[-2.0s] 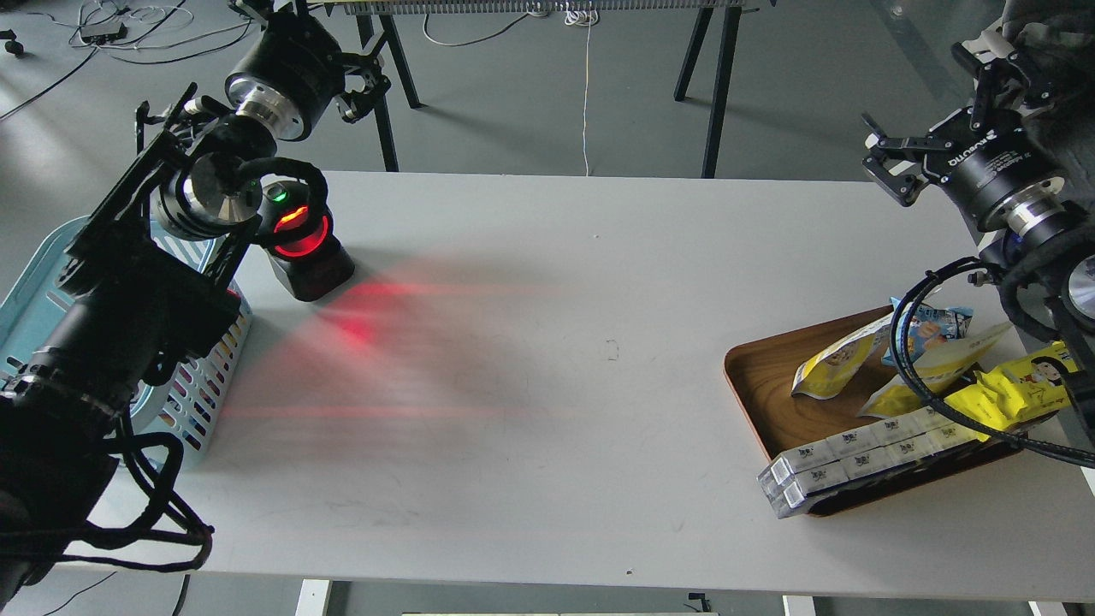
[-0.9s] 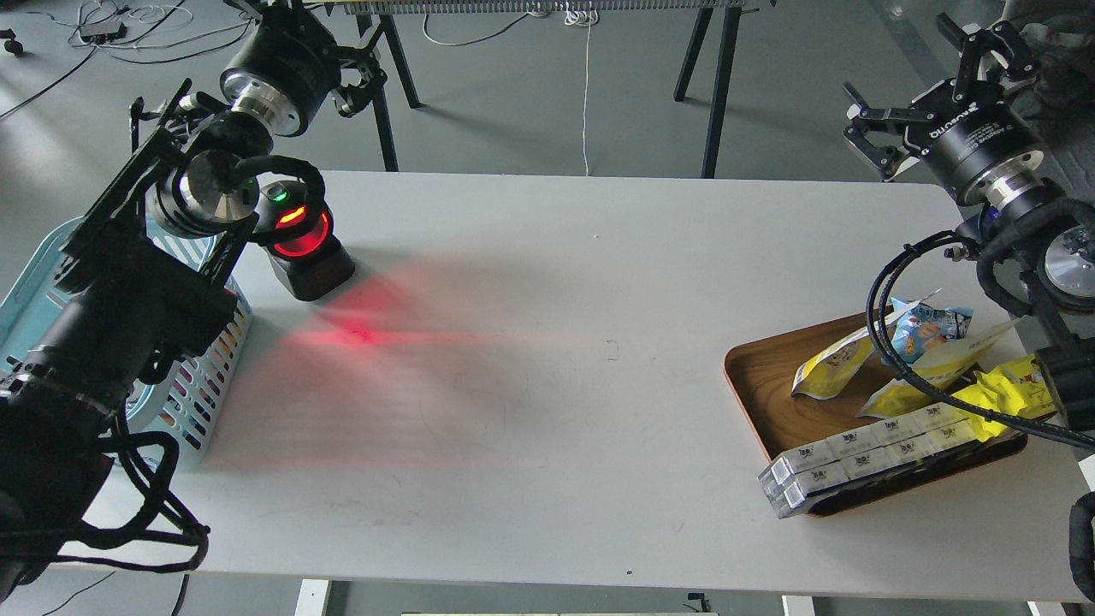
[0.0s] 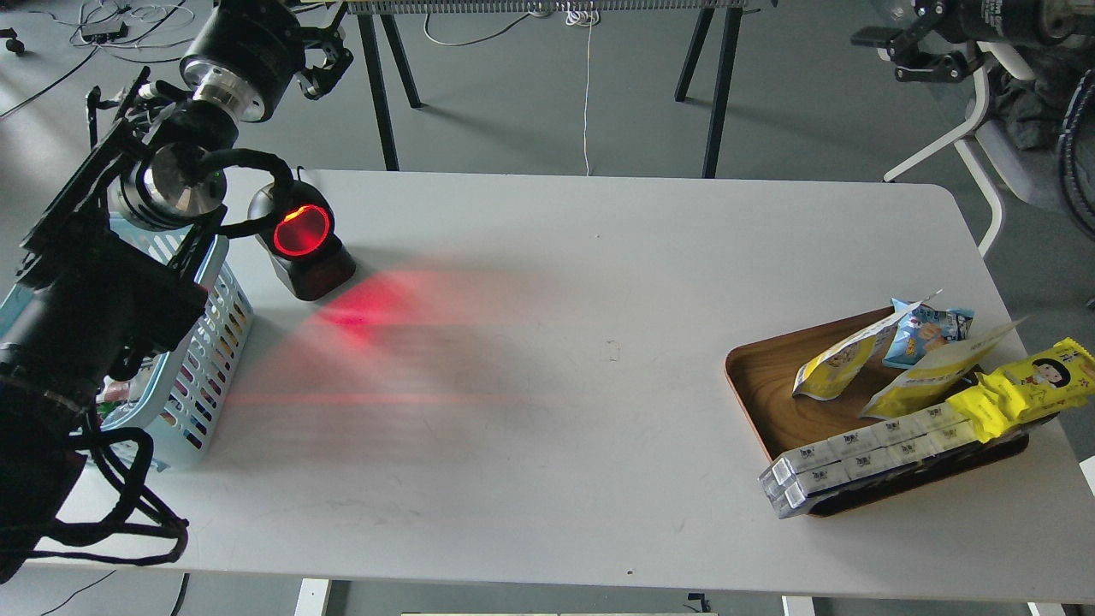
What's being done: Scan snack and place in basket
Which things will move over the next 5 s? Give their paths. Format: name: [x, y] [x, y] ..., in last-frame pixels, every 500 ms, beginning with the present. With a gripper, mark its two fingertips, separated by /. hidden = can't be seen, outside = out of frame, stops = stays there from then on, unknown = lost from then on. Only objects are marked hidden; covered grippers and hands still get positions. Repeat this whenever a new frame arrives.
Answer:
yellow and white snack pouch: [843, 358] [843, 358] [843, 358] [843, 358] [843, 358] [829, 343] [808, 321] [748, 225] [626, 231] [571, 296] [551, 301]
robot's right gripper: outside/[860, 39] [911, 146]/[961, 226] [885, 231]/[923, 310] [872, 248]/[902, 317] [850, 285]/[868, 324] [854, 309]/[856, 312] [839, 281]/[839, 282] [790, 161]/[790, 162] [633, 180]/[634, 181] [574, 250]/[575, 252] [557, 236]/[575, 273]

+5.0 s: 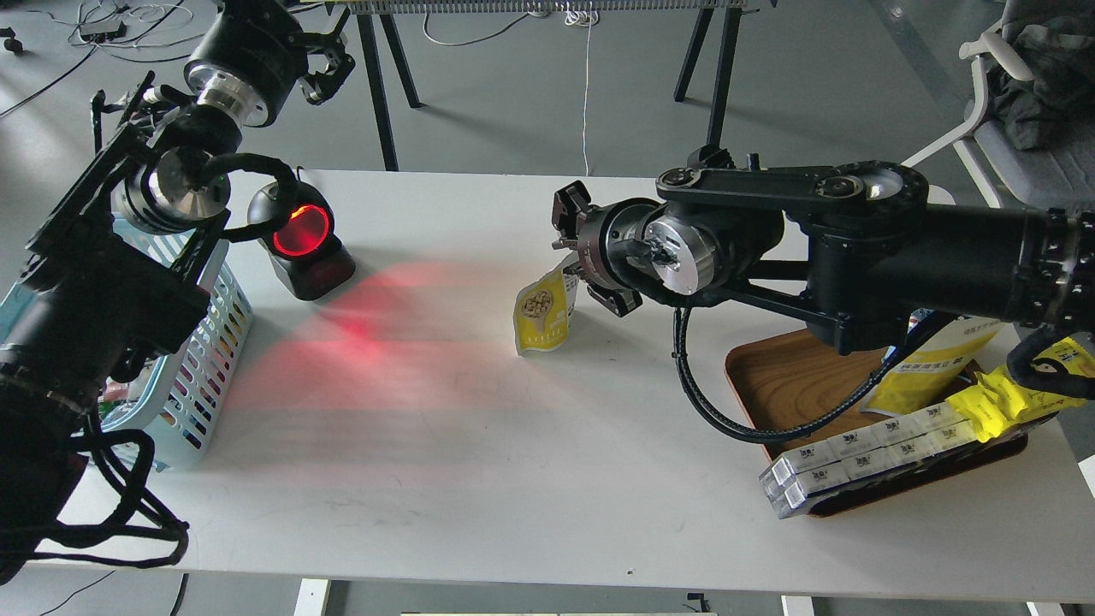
robot's left gripper: outside/[356, 26] outside/[353, 24] outside outside/[351, 25] [481, 165]/[410, 123] [557, 202]/[486, 148] [606, 189]/[534, 139] [564, 249]/[499, 206] [550, 274]/[491, 237] [535, 262]/[526, 255] [533, 274]/[533, 274]
robot's right gripper: [557, 233]/[577, 274] [595, 137]/[624, 217] outside/[800, 90] [935, 57]/[874, 133] [913, 80]/[850, 151] [901, 82]/[839, 152] [900, 80]/[838, 151] [893, 83]/[832, 153] stops

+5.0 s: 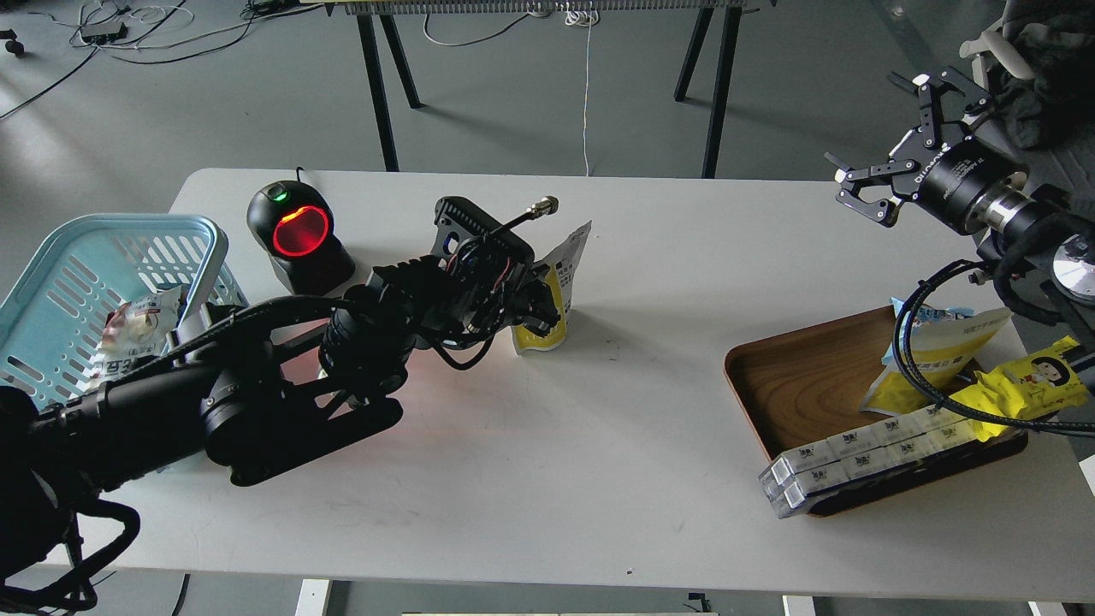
yellow and white snack pouch: [547, 296] [515, 175] [463, 160] [421, 234] [406, 275] [395, 257] [392, 233] [406, 239] [403, 225] [393, 184] [372, 238]
robot's left gripper: [533, 273]/[533, 273] [497, 164]/[496, 164] [449, 122]/[449, 122] [393, 205]/[392, 205] [380, 250]/[379, 249] [364, 229]/[364, 228] [362, 203]/[362, 202] [375, 209]/[375, 208] [373, 193]/[373, 193] [360, 151]/[360, 150] [343, 211]/[342, 210]

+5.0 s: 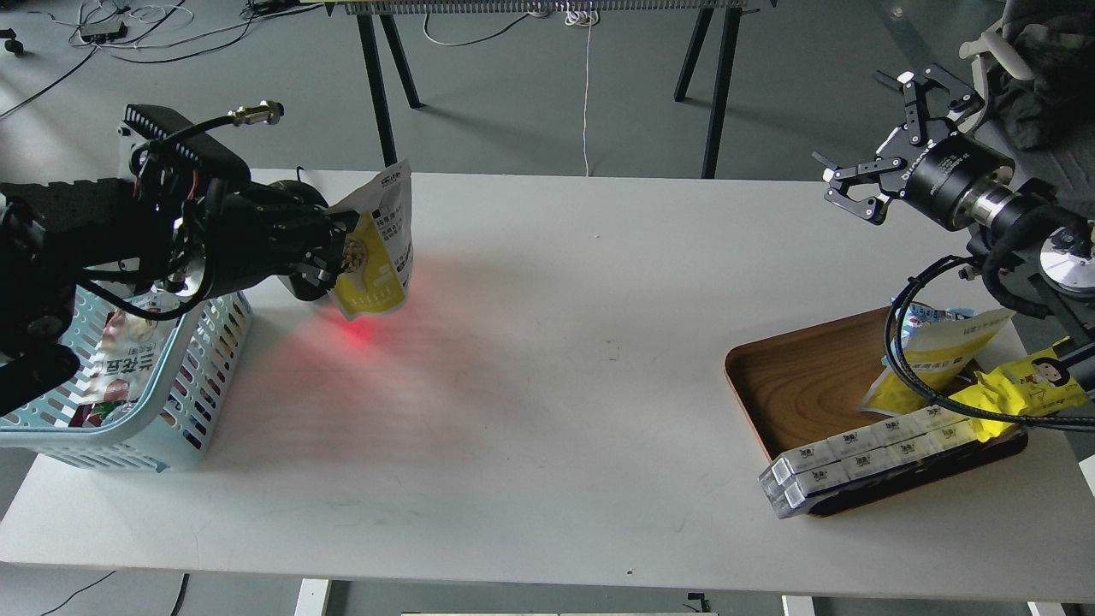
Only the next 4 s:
yellow and white snack pouch: [370, 245] [284, 143] [153, 119] [44, 293] [56, 332] [63, 360] stops
robot's left gripper: [342, 217]/[341, 216] [278, 157]/[277, 157] [48, 35]/[46, 34] outside outside [24, 298]/outside outside outside/[215, 4] [298, 4]/[353, 81]
robot's right gripper: [871, 79]/[814, 151] [865, 84]/[810, 156] [864, 83]/[809, 155] [866, 79]/[810, 151] [856, 83]/[801, 155] [851, 85]/[797, 156] [842, 56]/[786, 132] [901, 21]/[834, 100] [928, 70]/[857, 141]

